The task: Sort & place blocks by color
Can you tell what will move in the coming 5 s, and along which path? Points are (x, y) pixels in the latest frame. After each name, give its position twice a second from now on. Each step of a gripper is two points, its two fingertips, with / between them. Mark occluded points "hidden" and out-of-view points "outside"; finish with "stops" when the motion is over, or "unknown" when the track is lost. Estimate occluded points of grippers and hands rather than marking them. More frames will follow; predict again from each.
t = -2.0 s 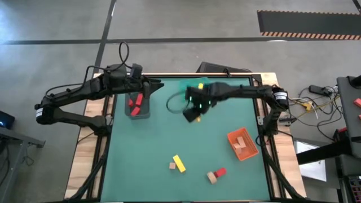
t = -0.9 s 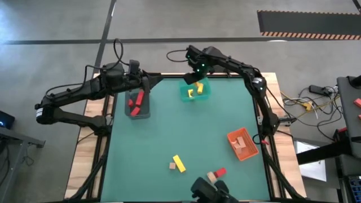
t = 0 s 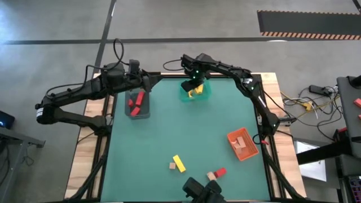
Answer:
robot's left gripper: (161, 73)/(164, 75) (160, 73)/(164, 75) (163, 79)/(165, 81) (165, 87)/(167, 90) stops
robot's right gripper: (193, 89)/(195, 88) (193, 88)/(196, 87) (196, 89)/(199, 88) (196, 107)/(199, 106) (212, 153)/(212, 149) (228, 175)/(226, 167) (223, 182)/(220, 173) (224, 179)/(221, 170) (220, 178)/(218, 170) (218, 176)/(216, 171) (222, 165)/(221, 160)

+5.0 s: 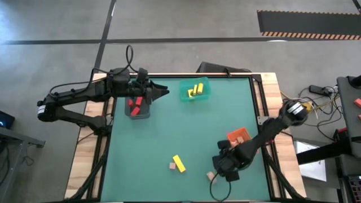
red block: hidden hidden hidden (193, 104) (193, 105) (192, 106) (192, 107) (191, 107) (164, 99) hidden hidden
robot's left gripper: (168, 88)/(169, 91) (169, 88)/(170, 92) (176, 93)/(177, 98) (184, 103)/(184, 109) (191, 106)/(191, 112) (194, 104)/(194, 110) (194, 105)/(195, 108) (194, 105)/(194, 108) (165, 100)/(168, 102) (138, 98)/(141, 99) (138, 101)/(141, 103)
robot's right gripper: (222, 165)/(221, 160) (199, 125)/(201, 121) (196, 105)/(196, 102) (192, 102)/(192, 99) (193, 104)/(193, 101) (192, 105)/(192, 102) (191, 105)/(191, 101) (193, 103)/(192, 98) (196, 100)/(197, 95) stops

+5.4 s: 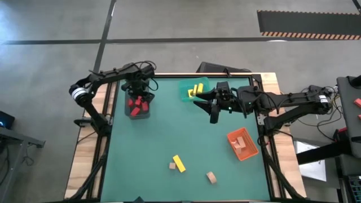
round wooden block: (212, 178) (212, 178) (212, 178) (212, 178) (212, 178) (212, 178) (212, 175) (214, 163) (215, 152) hidden (237, 141)
robot's left gripper: (138, 100)/(143, 102) (142, 98)/(147, 101) (162, 96)/(166, 99) (167, 96)/(170, 99) stops
robot's right gripper: (193, 102)/(195, 96) (195, 107)/(197, 104) (196, 121)/(199, 118) (200, 156)/(205, 152) (211, 183)/(217, 179) (210, 182)/(216, 177) (210, 180)/(214, 176) (211, 176)/(214, 173) (213, 154)/(217, 151) (224, 141)/(227, 138) (236, 142)/(239, 139)

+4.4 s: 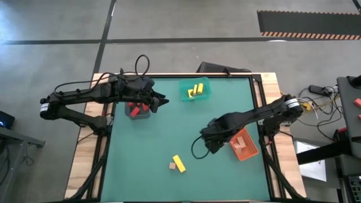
robot's left gripper: (165, 97)/(169, 101) (166, 97)/(169, 101) (166, 97)/(169, 100) (166, 96)/(169, 99) (166, 96)/(169, 99) (167, 106)/(170, 110) (164, 135)/(168, 138) (164, 156)/(168, 159) (168, 161)/(167, 168) (173, 158)/(172, 168) (172, 157)/(171, 166)
robot's right gripper: (220, 142)/(223, 139) (235, 141)/(239, 138) (239, 142)/(243, 140) (238, 143)/(242, 140) (236, 143)/(242, 140) (222, 133)/(227, 131) (216, 116)/(220, 113) (214, 109)/(218, 106) stops

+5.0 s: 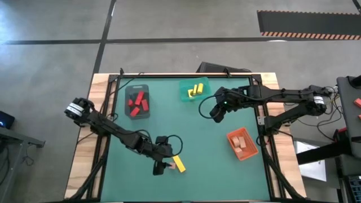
wooden cube: (172, 166) (172, 166) (172, 166) (172, 166) (171, 152) (170, 134) (169, 116) (169, 109) (169, 105) stops
robot's left gripper: (172, 157)/(171, 166) (175, 158)/(175, 168) (174, 161)/(173, 171) (174, 163)/(173, 169) (171, 164)/(170, 168) (174, 145)/(174, 151) (169, 114)/(169, 118) (166, 102)/(164, 104) stops
robot's right gripper: (214, 109)/(217, 106) (214, 109)/(217, 106) (214, 109)/(217, 106) (214, 109)/(217, 106) (213, 109)/(217, 106) (204, 106)/(207, 102) (194, 109)/(196, 102) (180, 111)/(183, 102) (170, 114)/(174, 100) (168, 111)/(172, 98) (167, 111)/(170, 101)

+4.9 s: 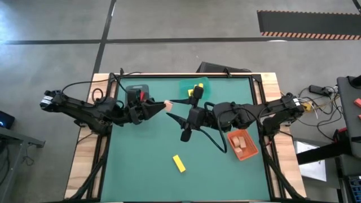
wooden cube: (168, 105) (168, 105) (169, 105) (193, 104) hidden hidden hidden (248, 139) (248, 140) (246, 140) (245, 140)
robot's right gripper: (167, 112)/(170, 101) (168, 109)/(170, 102) (168, 108)/(170, 102) (188, 107)/(191, 102) (215, 118)/(218, 115) (230, 127)/(233, 124) (239, 134)/(243, 133) (246, 140)/(250, 139) (246, 141)/(250, 139) (244, 142)/(250, 139) (226, 133)/(232, 131)

